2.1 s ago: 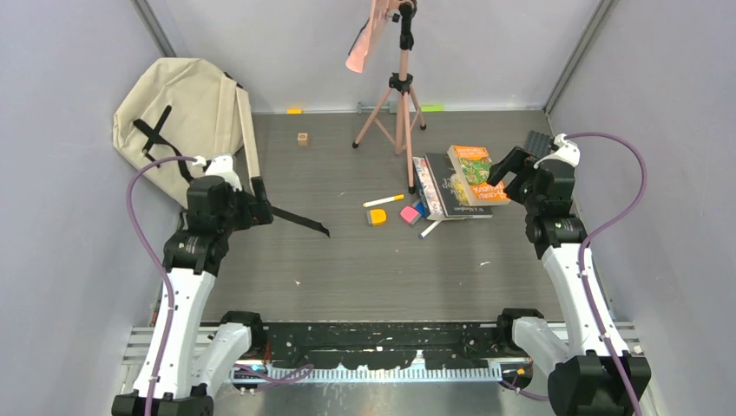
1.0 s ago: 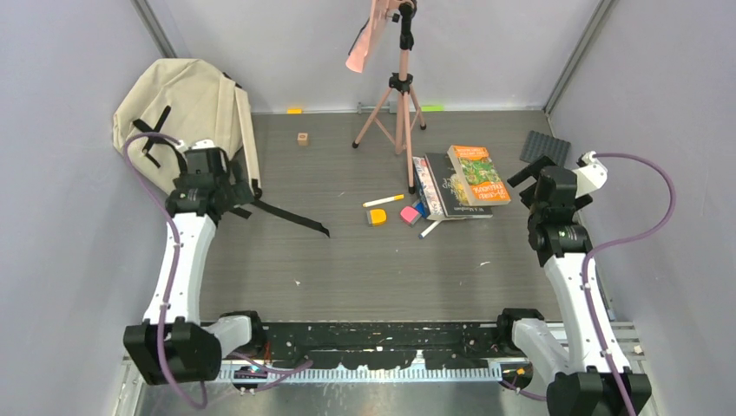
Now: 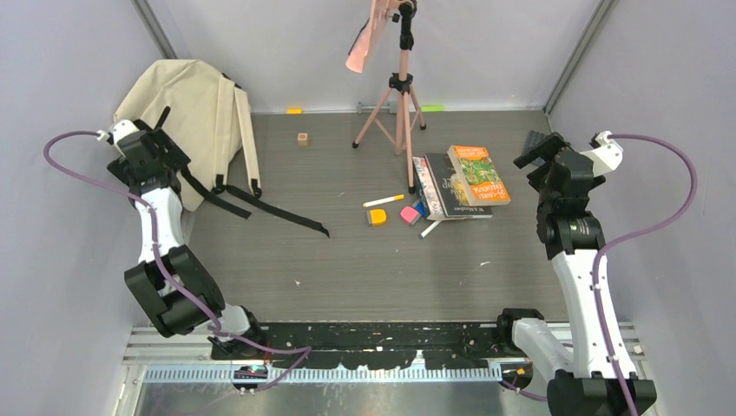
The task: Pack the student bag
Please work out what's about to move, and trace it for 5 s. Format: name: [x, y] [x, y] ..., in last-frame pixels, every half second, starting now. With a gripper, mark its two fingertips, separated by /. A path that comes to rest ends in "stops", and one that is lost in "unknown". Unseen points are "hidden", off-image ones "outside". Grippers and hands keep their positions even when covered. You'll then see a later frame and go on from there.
cream backpack with black straps: [186, 130] [187, 129] [195, 130] [227, 142] [255, 166] [281, 171] [303, 176] [323, 190] [348, 211] [348, 228] [348, 229]
robot's left gripper: [144, 179]/[173, 156] [144, 178]/[168, 157] [166, 156]/[167, 155] [219, 168]/[220, 167] [244, 193]/[245, 193] [263, 199]/[264, 200] [283, 208]/[284, 209] [327, 236]/[328, 237] [341, 255]/[342, 256] [345, 253]/[361, 278] [349, 243]/[373, 269]
robot's right gripper: [530, 151]/[558, 176] [537, 148]/[566, 174] [547, 157]/[577, 184] [536, 166]/[565, 191] [514, 173]/[539, 195] [510, 173]/[534, 194] [505, 176]/[527, 196] [496, 178]/[518, 197] [494, 183]/[517, 202] [492, 187]/[516, 205] [485, 188]/[509, 206]

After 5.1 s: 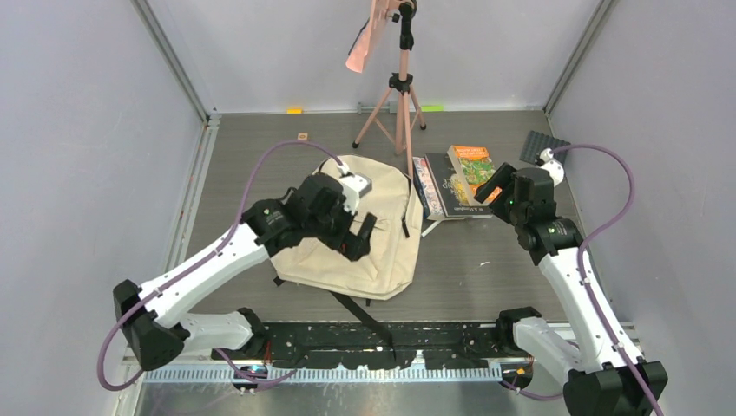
cream backpack with black straps: [348, 229] [348, 229] [348, 229] [348, 229] [348, 227] [331, 219] [310, 220] stops
robot's left gripper: [342, 230]/[370, 250] [306, 210]/[338, 206] [263, 244]/[293, 228] [267, 276]/[289, 252] [284, 269]/[286, 266] [257, 220]/[258, 220] [239, 193]/[239, 192] [227, 197]/[250, 182] [227, 213]/[253, 192] [243, 258]/[265, 233] [257, 256]/[259, 254]
robot's right gripper: [479, 190]/[504, 206] [435, 209]/[461, 218] [401, 183]/[426, 189] [396, 183]/[417, 185] [405, 185]/[405, 185] [395, 183]/[396, 183] [367, 217]/[367, 217] [349, 230]/[369, 222] [360, 210]/[383, 204] [346, 198]/[366, 192] [355, 199]/[356, 199]

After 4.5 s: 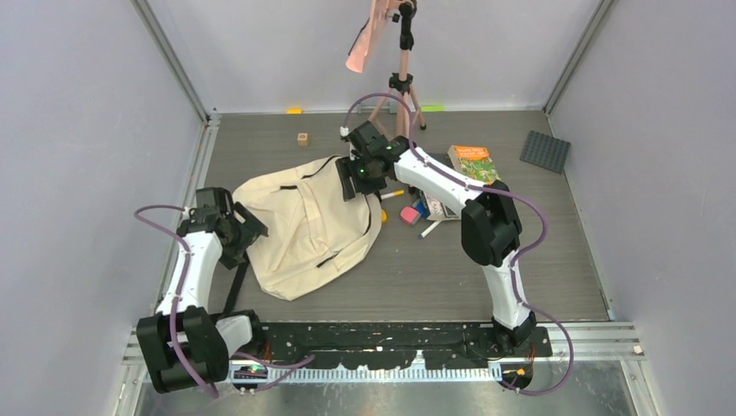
cream backpack with black straps: [305, 226] [309, 224] [314, 222] [327, 216] stops
robot's left gripper: [244, 259]/[265, 235] [257, 255]/[258, 254] [254, 214]/[254, 214] [273, 205]/[274, 204] [248, 197]/[271, 182] [248, 260]/[270, 239] [260, 260]/[272, 245] [267, 255]/[271, 249] stops
robot's right gripper: [346, 199]/[365, 193] [356, 200]/[357, 200] [358, 219]/[358, 218] [364, 236]/[368, 234] [357, 227]/[376, 217] [318, 219]/[335, 207] [294, 253]/[305, 240] [296, 255]/[304, 245] [300, 255]/[300, 254] [310, 246]/[310, 246] [318, 239]/[318, 239]

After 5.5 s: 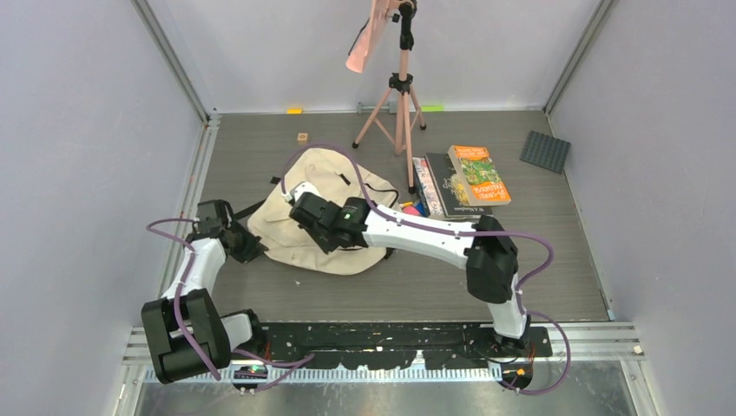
robot's left gripper: [264, 249]/[264, 249] [259, 248]/[260, 248] [243, 235]/[265, 217] [319, 228]/[340, 230] [345, 238]/[362, 243] [359, 242]/[368, 245] [362, 244]/[363, 244] [348, 252]/[349, 252] [330, 260]/[331, 261] [320, 257]/[331, 258] [358, 221]/[378, 222]
robot's right gripper: [328, 238]/[328, 238] [361, 233]/[361, 233] [364, 233]/[364, 233] [377, 229]/[377, 229] [375, 231]/[375, 231] [376, 231]/[376, 231] [382, 227]/[382, 227] [386, 214]/[386, 214] [398, 201]/[398, 201] [390, 205]/[390, 205] [388, 208]/[388, 208]

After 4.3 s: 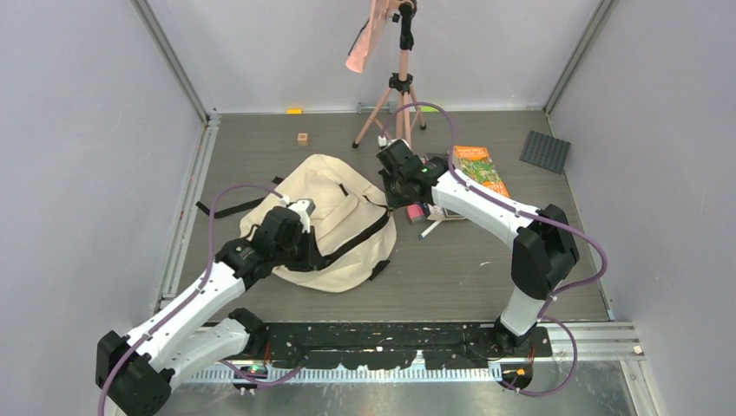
cream backpack with black straps: [321, 224] [321, 225] [321, 225] [321, 226] [319, 232] [312, 239] stops
robot's left gripper: [322, 261]/[323, 261] [347, 228]/[368, 229] [364, 220]/[382, 222] [376, 232]/[377, 232] [366, 240]/[367, 241] [345, 256]/[346, 257] [340, 253]/[354, 257] [357, 233]/[372, 236] [355, 238]/[370, 241] [362, 240]/[363, 241] [354, 236]/[355, 236]
robot's right gripper: [394, 203]/[394, 203] [388, 209]/[388, 209] [387, 208]/[387, 208] [387, 208]/[387, 208] [390, 206]/[390, 206] [381, 214]/[381, 214] stops

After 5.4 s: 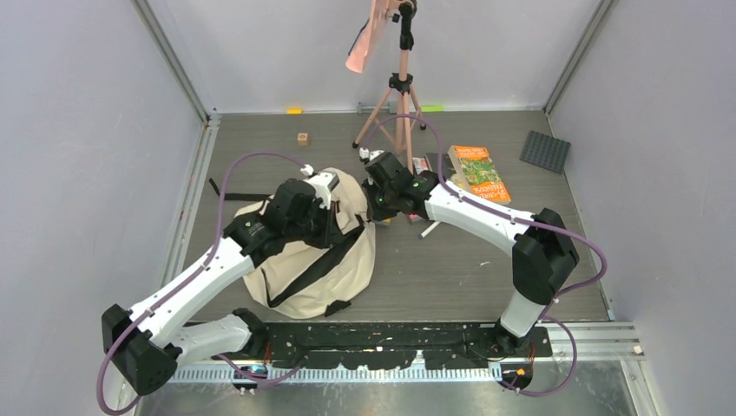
cream backpack with black straps: [305, 244] [306, 244] [306, 242] [305, 241] [306, 237] [305, 237] [305, 237] [304, 236] [305, 234] stops
robot's left gripper: [342, 237]/[343, 237] [332, 233]/[333, 233] [332, 224]/[333, 224] [317, 201]/[317, 201] [311, 200]/[316, 200] [300, 213]/[320, 211] [300, 227]/[306, 226] [304, 206]/[305, 206] [309, 189]/[309, 188] [306, 182]/[307, 182] [304, 182]/[305, 181]
robot's right gripper: [372, 214]/[372, 214] [373, 208]/[373, 208] [365, 201]/[365, 201] [372, 192]/[396, 187] [385, 207]/[411, 203] [385, 208]/[410, 203] [388, 208]/[414, 203] [431, 196]/[463, 191] [422, 198]/[446, 189] [420, 198]/[437, 188] [427, 194]/[432, 190]

